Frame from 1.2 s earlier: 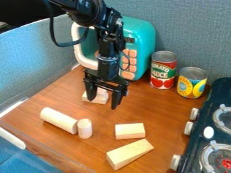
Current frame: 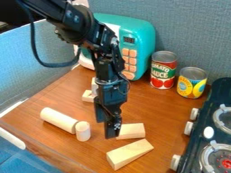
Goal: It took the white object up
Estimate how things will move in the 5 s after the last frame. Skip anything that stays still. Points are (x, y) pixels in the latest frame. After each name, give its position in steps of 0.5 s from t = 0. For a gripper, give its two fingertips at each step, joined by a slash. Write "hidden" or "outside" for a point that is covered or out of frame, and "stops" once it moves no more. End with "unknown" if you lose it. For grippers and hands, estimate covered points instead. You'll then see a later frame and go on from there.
rectangular wooden block: (130, 131) (130, 131) (130, 131) (130, 131) (124, 124) (117, 115) (111, 103) (106, 88) (105, 87) (105, 89) (105, 92)
black robot gripper: (100, 122)/(110, 138) (108, 122)/(118, 137) (114, 122)/(123, 138) (114, 125)/(123, 140) (110, 120)/(120, 133) (105, 113)/(116, 123) (101, 103)/(113, 110) (97, 89)/(110, 94) (96, 88)/(109, 93) (96, 90)/(109, 96) (95, 92)/(109, 99)

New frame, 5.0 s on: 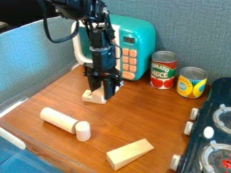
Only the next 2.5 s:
rectangular wooden block: (105, 92) (100, 74) (93, 71) (93, 76) (95, 77) (97, 79)
black robot gripper: (95, 92)/(109, 99) (91, 76)/(105, 81) (85, 73)/(99, 78) (85, 76)/(101, 81) (85, 75)/(104, 81) (86, 75)/(108, 81)

